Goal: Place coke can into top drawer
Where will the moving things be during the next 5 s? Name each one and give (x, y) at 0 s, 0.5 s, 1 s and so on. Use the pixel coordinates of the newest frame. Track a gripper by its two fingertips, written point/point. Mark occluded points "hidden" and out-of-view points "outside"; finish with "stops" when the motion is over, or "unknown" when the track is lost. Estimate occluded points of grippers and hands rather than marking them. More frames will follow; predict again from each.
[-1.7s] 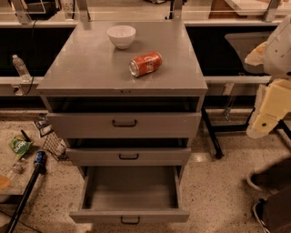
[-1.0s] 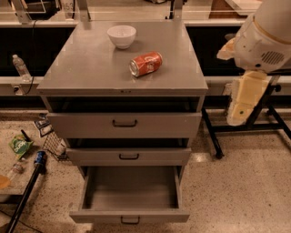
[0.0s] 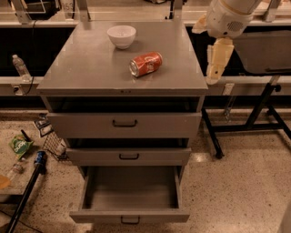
red coke can: (145, 64) (145, 64) (145, 64) (145, 64) (146, 65) (146, 66) (147, 68) (145, 66) (144, 63) (143, 60) (142, 57)
robot gripper: (211, 82)/(193, 30) (204, 77)/(182, 33) (192, 76)/(168, 36) (176, 76)/(152, 39) (168, 76)/(147, 43) (163, 77)/(145, 48) (157, 78)/(144, 54) (155, 74)/(145, 56) (153, 71)/(144, 53) (153, 68)/(143, 50) (153, 65)/(143, 47)

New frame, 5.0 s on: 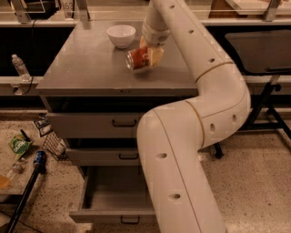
red coke can: (142, 57) (148, 61) (153, 64) (156, 70) (156, 84) (154, 102) (155, 115) (158, 127) (155, 142) (152, 160) (151, 171)
robot gripper: (153, 65)/(143, 47) (157, 70)/(149, 52) (162, 76)/(156, 56) (164, 83)/(160, 62) (163, 98)/(160, 76) (161, 115)/(158, 93) (162, 127)/(159, 106) (164, 139)/(162, 119) (161, 153)/(159, 135) (158, 171)/(156, 153) (157, 182)/(155, 165)

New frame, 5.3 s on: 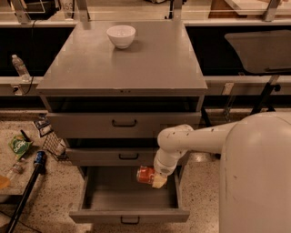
red coke can: (151, 176) (149, 182) (144, 184) (138, 184) (133, 187) (130, 191) (129, 193) (133, 196) (143, 198) (144, 198) (145, 198)
robot gripper: (156, 187)/(155, 170) (153, 192)/(152, 176) (149, 194)/(147, 178) (144, 193)/(142, 178) (139, 196)/(137, 182) (135, 200)/(134, 185) (134, 202)/(132, 187) (136, 205)/(135, 188) (141, 208)/(140, 188) (149, 204)/(149, 187) (156, 199)/(158, 185)

